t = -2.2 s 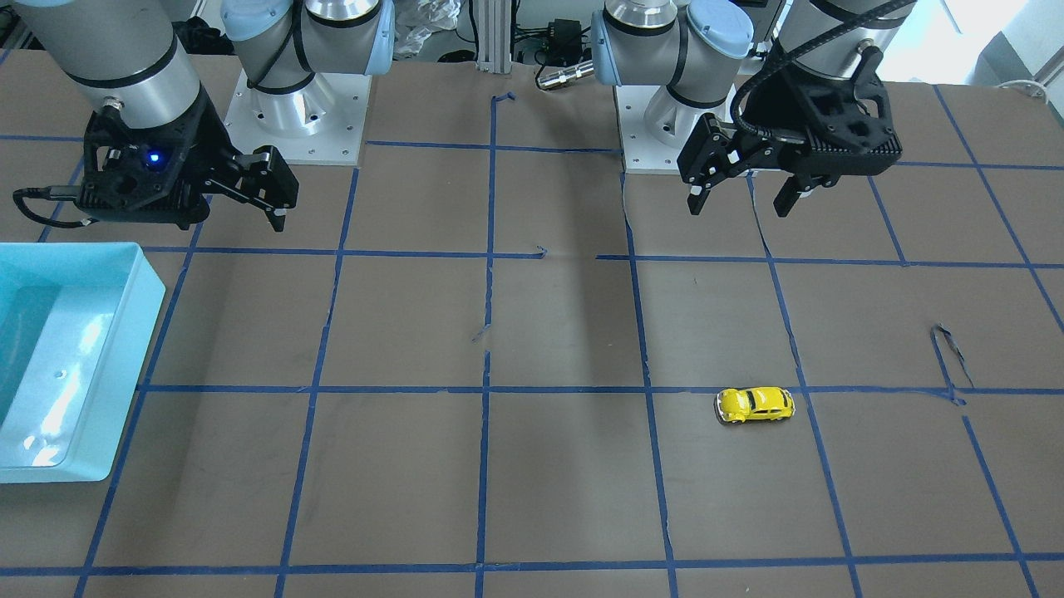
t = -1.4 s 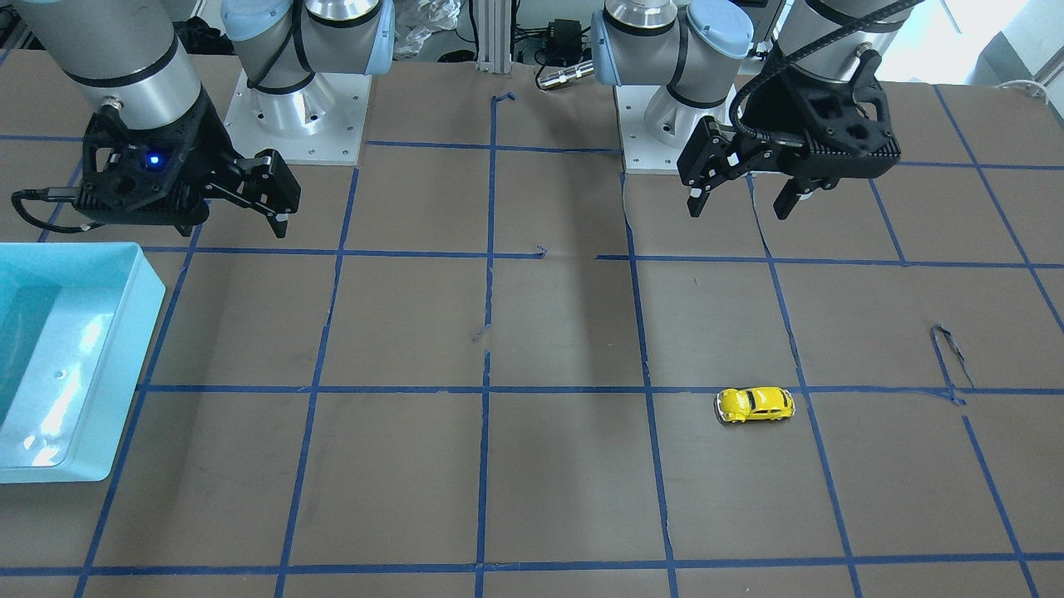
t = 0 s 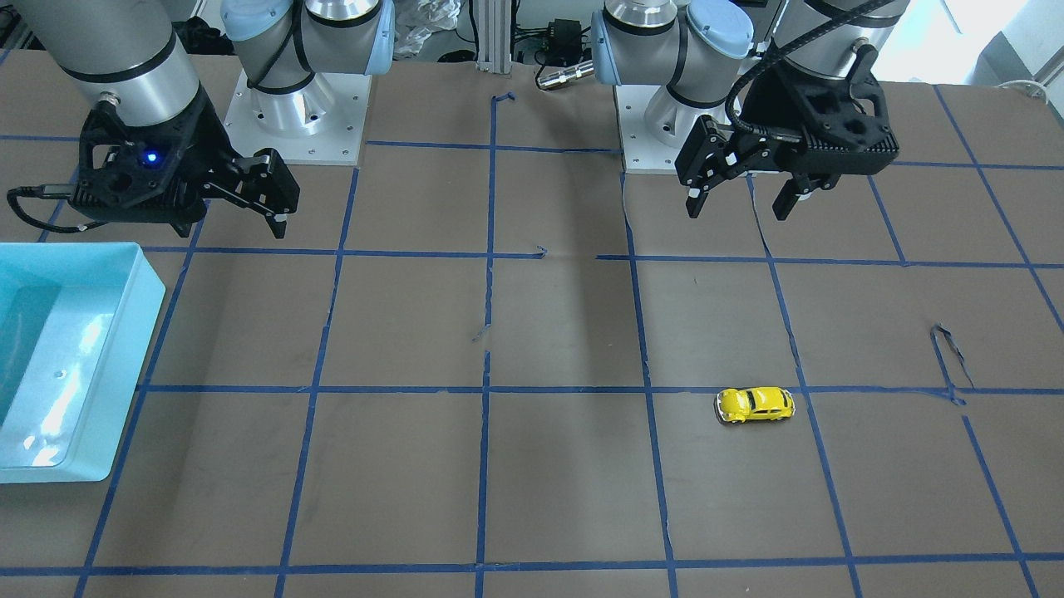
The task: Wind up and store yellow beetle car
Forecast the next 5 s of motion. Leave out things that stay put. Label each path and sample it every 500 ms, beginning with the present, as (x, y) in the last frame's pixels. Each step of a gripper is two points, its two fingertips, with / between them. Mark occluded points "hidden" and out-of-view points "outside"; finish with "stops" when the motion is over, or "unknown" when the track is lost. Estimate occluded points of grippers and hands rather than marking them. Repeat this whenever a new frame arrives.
robot's left gripper: (773, 215)/(693, 212) (773, 213)/(694, 211) (770, 216)/(691, 213) (780, 243)/(702, 227) (815, 337)/(749, 293) (809, 416)/(768, 357) (798, 415)/(772, 361) (783, 417)/(767, 364) (771, 417)/(758, 368) (760, 426)/(747, 382) (757, 418)/(749, 392)

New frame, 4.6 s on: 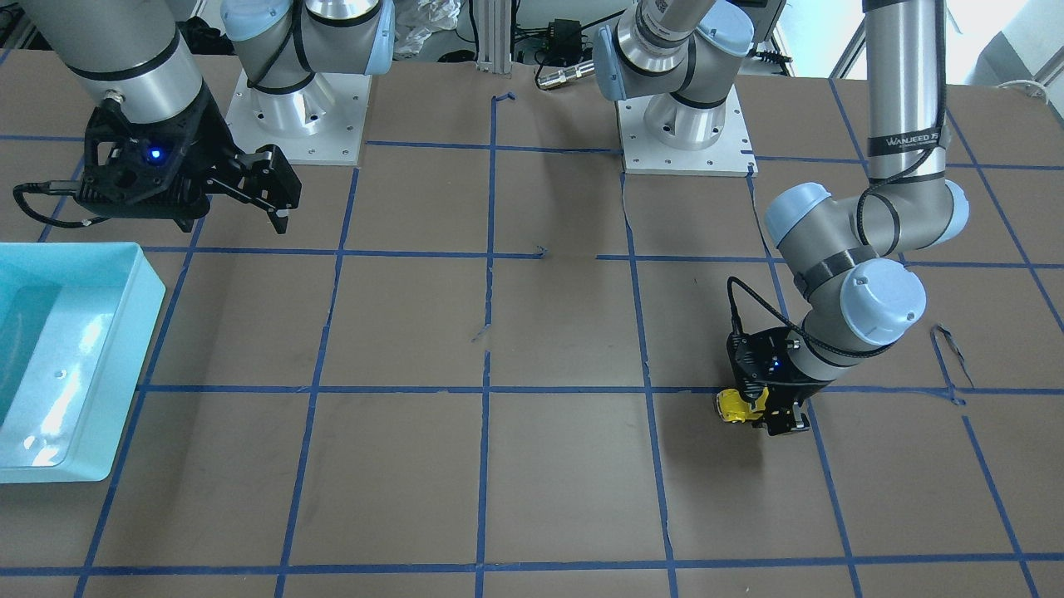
yellow beetle toy car: (755, 404) (766, 403) (778, 402) (791, 401) (808, 399) (825, 396) (828, 395) (801, 399) (764, 403) (749, 405) (755, 404)
robot's left gripper: (757, 426)/(745, 384) (759, 418)/(751, 392) (775, 417)/(766, 391) (794, 415)/(784, 389) (807, 414)/(799, 388) (827, 410)/(818, 384) (828, 411)/(819, 385) (806, 415)/(797, 389) (752, 419)/(744, 392) stops

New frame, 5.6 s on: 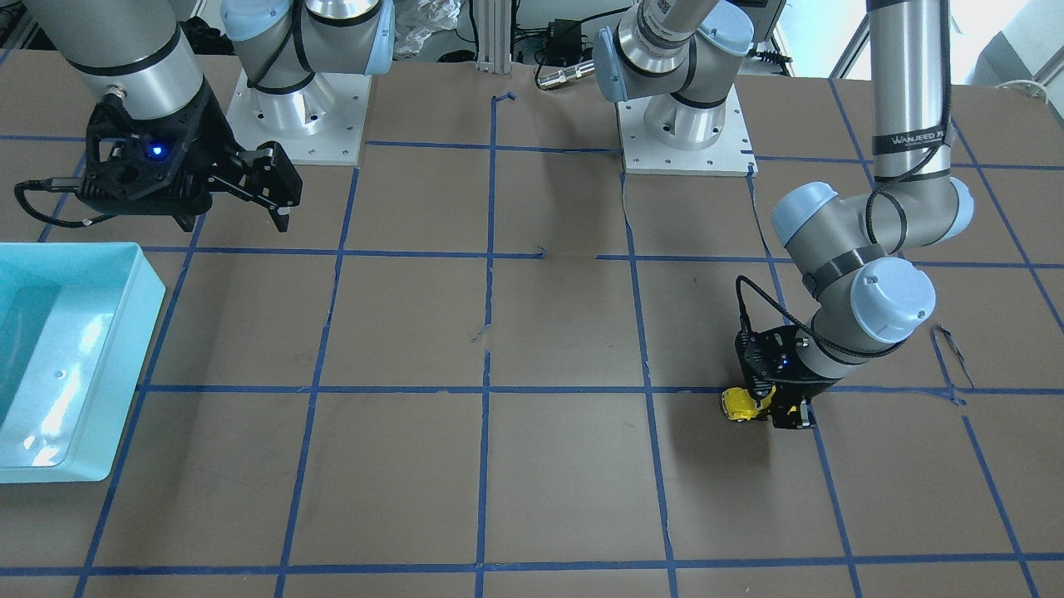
yellow beetle toy car: (761, 404) (776, 401) (790, 398) (800, 396) (793, 395) (758, 396) (615, 400) (509, 403) (448, 405) (388, 406) (371, 407)
robot's left gripper: (760, 417)/(752, 391) (778, 416)/(769, 389) (790, 412)/(782, 386) (798, 411)/(790, 385) (805, 410)/(795, 382) (816, 421)/(797, 367) (816, 421)/(797, 367) (816, 421)/(797, 367) (817, 421)/(798, 368) (830, 428)/(803, 374) (832, 414)/(779, 364)
robot's right gripper: (281, 224)/(196, 224) (281, 224)/(196, 224) (282, 224)/(197, 224) (282, 224)/(197, 224) (282, 224)/(197, 224) (282, 224)/(197, 224) (282, 224)/(197, 224) (277, 226)/(191, 225) (274, 231)/(190, 230) (285, 277)/(206, 308) (312, 335)/(263, 390)

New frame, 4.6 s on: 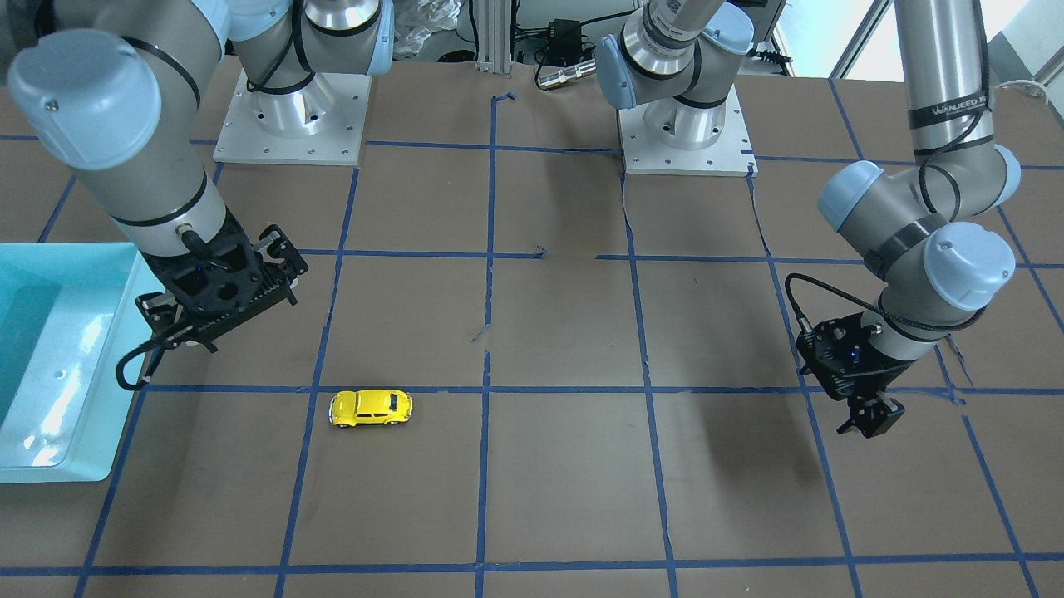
yellow beetle toy car: (371, 407) (371, 407) (371, 407) (371, 407) (371, 407) (370, 407) (366, 407) (233, 382) (99, 356) (39, 343) (44, 343)
robot's left gripper: (838, 429)/(803, 376) (815, 395)/(757, 347) (789, 280)/(712, 247) (792, 196)/(712, 187) (802, 188)/(720, 182) (798, 199)/(716, 193) (783, 204)/(700, 196) stops
robot's right gripper: (288, 296)/(216, 337) (327, 340)/(288, 398) (355, 351)/(341, 412) (363, 361)/(353, 419) (372, 364)/(362, 421) (378, 374)/(371, 421) (371, 388)/(366, 417) (301, 371)/(291, 403) (106, 347)/(92, 382) (18, 320)/(8, 353) (34, 319)/(27, 350)

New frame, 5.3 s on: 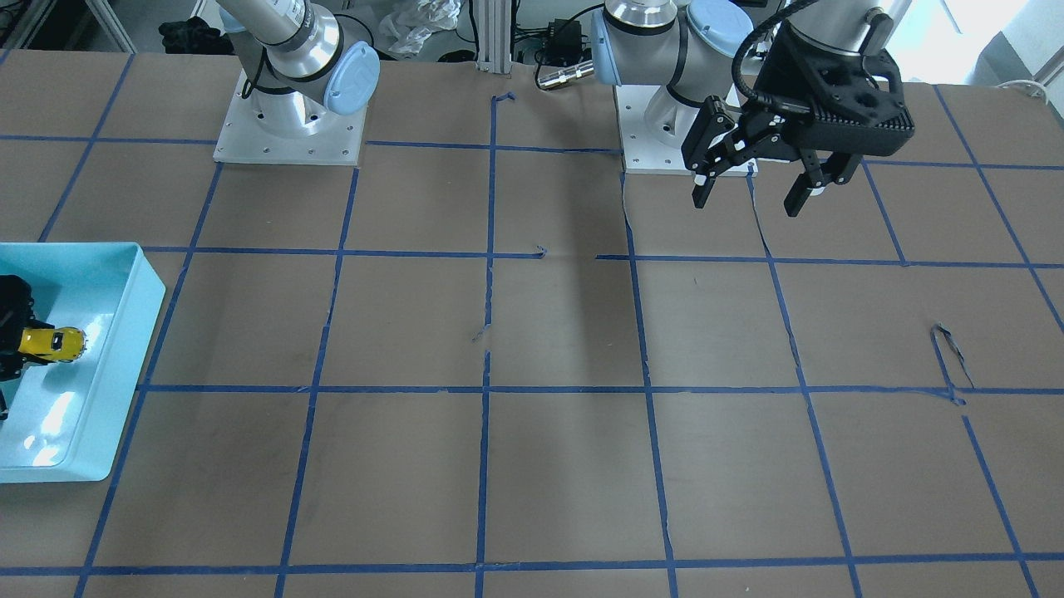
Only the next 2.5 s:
yellow beetle toy car: (46, 342) (53, 347) (59, 352) stops
robot's right gripper: (48, 330)/(42, 359) (56, 320)/(42, 363) (24, 274)/outside (57, 230)/outside (167, 227)/(83, 226) (280, 220)/(201, 211)

